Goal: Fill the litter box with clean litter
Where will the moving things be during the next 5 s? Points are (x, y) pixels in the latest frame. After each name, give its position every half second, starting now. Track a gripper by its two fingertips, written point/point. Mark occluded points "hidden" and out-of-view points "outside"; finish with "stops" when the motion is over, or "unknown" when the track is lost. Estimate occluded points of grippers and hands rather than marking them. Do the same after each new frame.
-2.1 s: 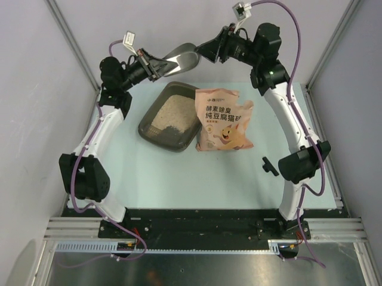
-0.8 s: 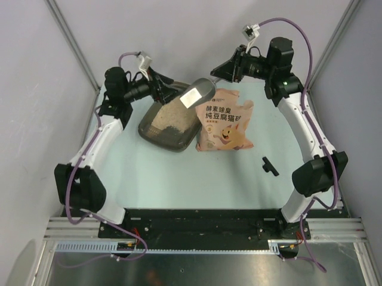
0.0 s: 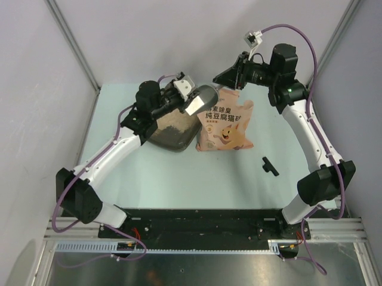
metal scoop: (204, 99) (205, 104) (205, 104) (205, 105) (205, 105) (205, 105) (205, 105) (257, 76) (263, 80) (252, 95) (252, 113)
peach cat litter bag: (224, 120) (224, 120) (224, 120) (224, 120) (224, 120) (224, 120) (224, 120) (224, 120) (224, 121) (224, 125) (224, 134)
robot's left gripper: (198, 90)/(200, 92) (200, 97)/(200, 97) (201, 97)/(201, 97) (202, 98)/(202, 98) (202, 98)/(202, 98) (202, 98)/(202, 98) (202, 99)/(202, 99) (198, 79)/(209, 95) (207, 90)/(213, 102) (214, 108)/(214, 108) (212, 121)/(212, 121)
robot's right gripper: (213, 79)/(215, 78) (237, 77)/(244, 74) (225, 93)/(229, 88) (222, 90)/(225, 87) (221, 91)/(223, 89) (220, 91)/(222, 90) (219, 93)/(221, 91) (274, 65)/(276, 65) (274, 75)/(277, 74) (264, 82)/(267, 79) (259, 100)/(262, 97)

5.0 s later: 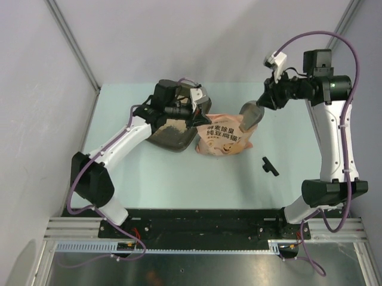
metal scoop: (252, 114) (251, 124) (245, 123) (241, 124) (237, 124) (236, 126) (239, 124) (227, 130) (216, 128) (213, 124) (211, 121)
peach cat litter bag: (224, 135) (224, 135) (221, 136) (221, 135) (220, 134) (220, 135) (220, 136) (204, 147) (193, 152) (188, 152) (186, 152)
robot's left gripper: (211, 122)/(211, 122) (210, 122)/(210, 122) (210, 125)/(210, 125) (209, 123)/(209, 123) (209, 120)/(209, 120) (210, 118)/(210, 118) (207, 123)/(207, 123) (187, 133)/(187, 133) (170, 139)/(170, 139) (165, 136)/(165, 136) (162, 135)/(162, 135)
robot's right gripper: (257, 102)/(260, 99) (253, 114)/(255, 110) (244, 112)/(248, 111) (238, 119)/(242, 117) (240, 122)/(244, 121) (238, 123)/(241, 124) (251, 115)/(252, 117) (237, 122)/(239, 123) (228, 115)/(229, 116) (225, 112)/(225, 115) (225, 109)/(225, 111)

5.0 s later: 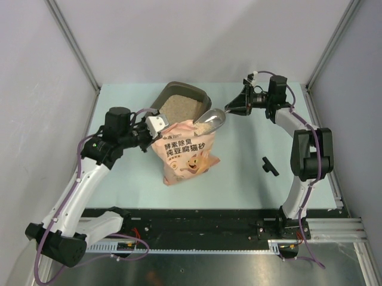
metal scoop: (211, 121) (208, 116) (197, 102) (194, 95) (188, 94) (193, 103) (199, 115) (206, 127) (203, 136) (202, 140) (200, 142)
robot's left gripper: (161, 135)/(161, 135) (158, 135)/(158, 135) (158, 135)/(158, 135) (158, 135)/(158, 135) (159, 137)/(159, 137) (160, 139)/(160, 139) (162, 139)/(162, 139) (161, 141)/(161, 141) (162, 143)/(162, 143) (165, 147)/(165, 147) (167, 145)/(167, 145)
robot's right gripper: (225, 108)/(225, 110) (224, 104)/(224, 107) (210, 89)/(210, 91) (205, 84)/(207, 85) (196, 86)/(198, 84) (206, 82)/(209, 79) (221, 92)/(223, 89) (209, 116)/(210, 112) (203, 126)/(206, 123) (202, 132)/(206, 129) (201, 137)/(204, 135)

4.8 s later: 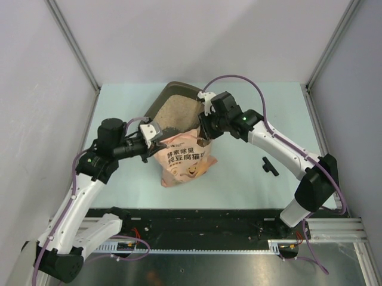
metal scoop: (202, 142) (198, 142) (197, 139) (199, 134) (202, 132) (205, 131) (206, 130) (207, 128) (209, 128) (209, 127) (209, 123)
robot's right gripper: (201, 136)/(204, 135) (197, 137)/(200, 136) (202, 130)/(204, 131) (206, 120)/(207, 122) (211, 117)/(212, 119) (215, 118)/(216, 120) (219, 116)/(220, 118) (220, 115)/(221, 117) (223, 114)/(224, 116) (224, 113)/(224, 115) (224, 109)/(224, 111)

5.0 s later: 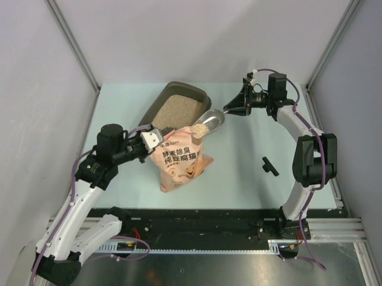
metal scoop: (209, 123) (208, 120) (204, 109) (190, 107) (186, 95) (186, 94) (186, 101) (199, 91) (204, 88) (207, 114) (203, 124)
robot's left gripper: (161, 142)/(161, 142) (161, 142)/(161, 142) (159, 144)/(159, 144) (160, 144)/(160, 144) (158, 147)/(158, 147) (157, 149)/(157, 149) (155, 156)/(155, 156) (161, 155)/(161, 155) (161, 141)/(166, 156) (170, 138)/(173, 146) (166, 149)/(166, 149)
robot's right gripper: (224, 109)/(224, 111) (223, 106)/(223, 108) (218, 96)/(218, 98) (203, 94)/(203, 96) (200, 84)/(201, 85) (196, 84)/(198, 85) (192, 92)/(195, 92) (202, 76)/(206, 74) (214, 75)/(217, 72) (214, 99)/(216, 96) (207, 109)/(209, 105)

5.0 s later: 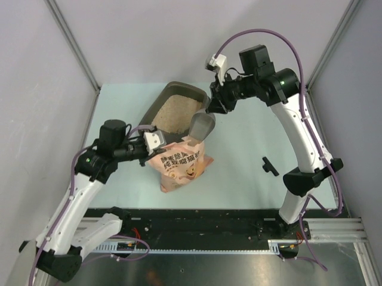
metal scoop: (202, 125) (197, 133) (196, 137) (199, 141) (196, 145) (196, 144) (197, 142) (199, 140) (200, 137) (201, 135) (202, 132)
robot's left gripper: (165, 150)/(165, 150) (163, 152)/(163, 152) (164, 151)/(164, 151) (167, 151)/(167, 151) (168, 153)/(168, 153) (168, 153)/(168, 153) (169, 151)/(169, 151) (171, 144)/(175, 153) (175, 139)/(179, 150) (179, 140)/(182, 147) (174, 145)/(174, 145)
robot's right gripper: (206, 110)/(208, 106) (198, 121)/(199, 116) (195, 126)/(198, 123) (197, 130)/(201, 127) (196, 137)/(200, 135) (197, 138)/(201, 137) (199, 135)/(201, 135) (205, 127)/(207, 128) (207, 125)/(210, 127) (208, 124)/(211, 125) (212, 118)/(214, 120)

